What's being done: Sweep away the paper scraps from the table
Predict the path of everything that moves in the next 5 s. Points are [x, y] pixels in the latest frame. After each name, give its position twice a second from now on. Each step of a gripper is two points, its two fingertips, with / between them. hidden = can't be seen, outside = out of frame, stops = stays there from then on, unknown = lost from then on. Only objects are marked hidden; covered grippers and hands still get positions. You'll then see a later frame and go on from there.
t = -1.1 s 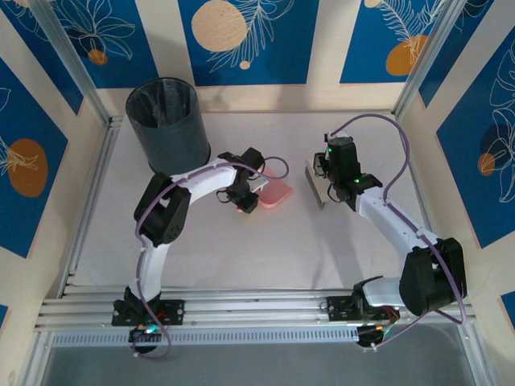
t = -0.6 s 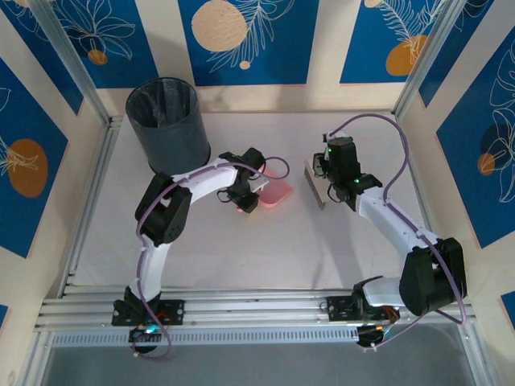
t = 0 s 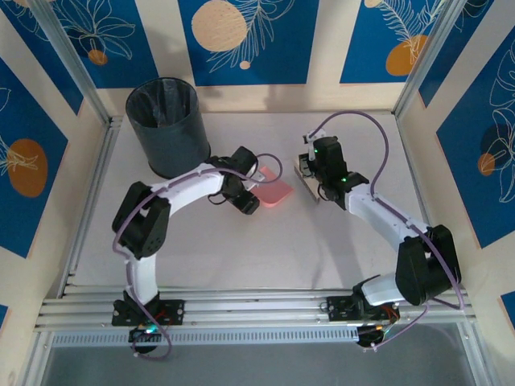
hand brush: [313, 170] [294, 167] [279, 175] [277, 179] [275, 182] [273, 186] [276, 183] [279, 180] stops
robot's left gripper: [240, 199]/[252, 209] [218, 190]/[233, 195] [207, 193]/[222, 194] [206, 192]/[221, 194] [205, 194]/[220, 194] [205, 194]/[220, 195] [204, 194]/[220, 195] [203, 196]/[219, 197] [194, 193]/[211, 194] [165, 182]/[186, 185] [149, 176]/[176, 180]
robot's right gripper: [305, 156]/[312, 154] [284, 153]/[290, 149] [268, 154]/[273, 150] [264, 165]/[269, 161] [261, 173]/[266, 168] [257, 177]/[262, 172] [253, 187]/[262, 178] [252, 197]/[262, 186] [258, 191]/[270, 182] [287, 170]/[302, 165] [326, 169]/[342, 168]

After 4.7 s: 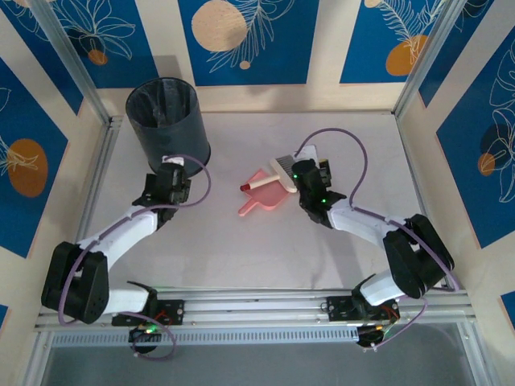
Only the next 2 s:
robot's right gripper: [305, 165]/[321, 162] [334, 175]/[350, 175] [340, 179]/[356, 181] [334, 179]/[351, 179] [330, 179]/[356, 180]

